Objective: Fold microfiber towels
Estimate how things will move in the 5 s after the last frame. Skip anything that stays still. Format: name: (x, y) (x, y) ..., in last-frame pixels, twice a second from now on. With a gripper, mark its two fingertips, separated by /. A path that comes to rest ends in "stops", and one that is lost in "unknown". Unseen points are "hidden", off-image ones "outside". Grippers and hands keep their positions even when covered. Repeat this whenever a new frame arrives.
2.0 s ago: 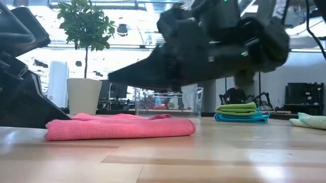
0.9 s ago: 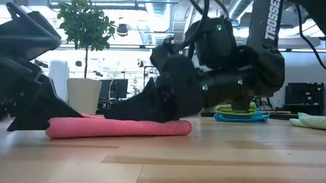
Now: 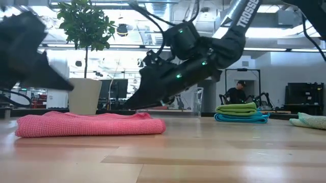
pink microfiber towel: (91, 125) (91, 125) (92, 124) (104, 122) (105, 118) (103, 115) (100, 110) (96, 105) (90, 105) (82, 108) (77, 112)
robot's left gripper: (73, 89)/(73, 89) (60, 115)/(67, 114) (68, 122)/(78, 122) (75, 121)/(80, 121) (94, 97)/(94, 97) (93, 92)/(93, 92) (83, 78)/(83, 78) (59, 66)/(59, 66) (41, 64)/(41, 64) (33, 65)/(33, 65) (26, 66)/(26, 66)
robot's right gripper: (124, 107)/(130, 108) (125, 107)/(132, 109) (126, 123)/(134, 123) (132, 125)/(132, 125) (130, 105)/(131, 106) (134, 87)/(135, 88) (139, 68)/(139, 69) (148, 59)/(147, 61) (158, 57)/(154, 61) (164, 44)/(151, 58) (116, 70)/(116, 75)

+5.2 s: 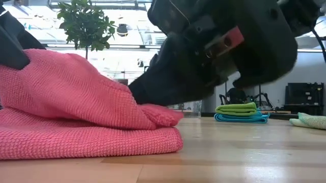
pink microfiber towel: (75, 114) (71, 119) (69, 120) (69, 120) (69, 120) (71, 125) (71, 127) (71, 131) (72, 132) (73, 133) (74, 135)
robot's left gripper: (26, 67)/(26, 66) (14, 74)/outside (29, 60)/outside (46, 69)/(28, 59) (8, 41)/outside (12, 67)/outside outside outside outside (61, 12)/outside outside
robot's right gripper: (110, 106)/(110, 107) (117, 119)/(117, 119) (121, 104)/(120, 105) (117, 55)/(117, 58) (111, 87)/(111, 88) (97, 89)/(97, 91) (86, 60)/(87, 62) (99, 115)/(100, 115) (99, 92)/(99, 92) (95, 98)/(96, 98) (104, 113)/(104, 113)

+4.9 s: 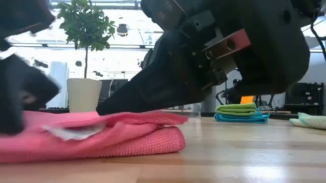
pink microfiber towel: (74, 135) (74, 134) (74, 133) (73, 134) (70, 132) (71, 130) (72, 130) (74, 130) (79, 130) (83, 131) (83, 131)
robot's left gripper: (4, 133)/outside (18, 129)/outside (39, 132)/(20, 131) (39, 132)/(21, 131) (39, 132)/(20, 131) (38, 132)/(19, 132) (40, 132)/(21, 132) (49, 130)/(32, 130) (69, 131)/(56, 131) (78, 130)/(67, 130) (70, 131)/(56, 130)
robot's right gripper: (103, 111)/(103, 111) (114, 138)/(113, 136) (154, 74)/(145, 79) (155, 129)/(145, 127) (151, 126)/(147, 123) (152, 91)/(149, 91) (135, 84)/(134, 85) (131, 105)/(130, 105) (139, 113)/(136, 113) (246, 105)/(214, 111) (106, 91)/(104, 93)

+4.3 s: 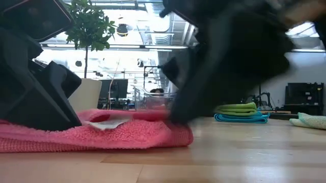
pink microfiber towel: (83, 131) (83, 131) (83, 131) (83, 131) (84, 130) (85, 129) (86, 129) (83, 128) (107, 128) (226, 103) (247, 94)
robot's left gripper: (78, 130)/(68, 130) (66, 131)/(52, 130) (36, 118)/(13, 112) (3, 111)/outside (2, 141)/(2, 141) (40, 13)/(40, 13) (44, 87)/(47, 75) (49, 125)/(56, 115) (65, 118)/(72, 108) (91, 73)/(97, 62) (93, 76)/(99, 68)
robot's right gripper: (188, 118)/(172, 120) (116, 22)/(114, 30) (108, 154)/(107, 150) (109, 154)/(108, 151) (141, 98)/(138, 100) (193, 84)/(199, 100) (156, 111)/(181, 132) (130, 130)/(159, 153) (156, 137)/(158, 139) (237, 80)/(236, 80) (243, 74)/(242, 74)

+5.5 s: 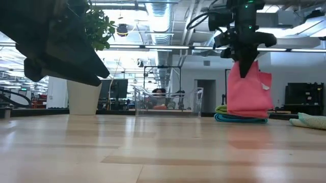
pink microfiber towel: (249, 91) (241, 89) (241, 92) (241, 95) (240, 99) stops
robot's left gripper: (101, 83)/(107, 77) (104, 90)/(112, 85) (105, 91)/(112, 86) (105, 91)/(112, 86) (105, 91)/(113, 86) (109, 88)/(116, 84) (117, 82)/(124, 77) (181, 51)/(189, 34) (188, 47)/(195, 29) stops
robot's right gripper: (243, 78)/(242, 78) (234, 80)/(234, 80) (238, 99)/(238, 99) (236, 98)/(234, 98) (224, 79)/(225, 80) (230, 93)/(232, 95) (234, 103)/(236, 103) (307, 76)/(306, 80) outside outside outside

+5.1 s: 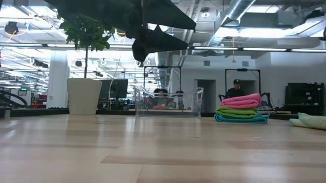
pale green microfiber towel: (312, 121) (312, 121) (312, 121) (312, 121) (311, 123) (311, 86) (309, 78) (300, 80) (281, 82) (262, 83) (257, 77)
yellow microfiber towel: hidden hidden hidden hidden hidden (322, 128) (322, 151) (321, 157) stops
robot's left gripper: (188, 46)/(195, 29) (188, 46)/(195, 29) (188, 46)/(195, 29) (192, 42)/(198, 23) (251, 37)/(268, 16) (324, 12)/outside (293, 39)/outside (264, 60)/(297, 49) (253, 61)/(283, 50) (231, 77)/(256, 72) (207, 85)/(229, 87)
robot's right gripper: outside outside outside outside outside outside outside outside (228, 2)/(228, 2) outside outside

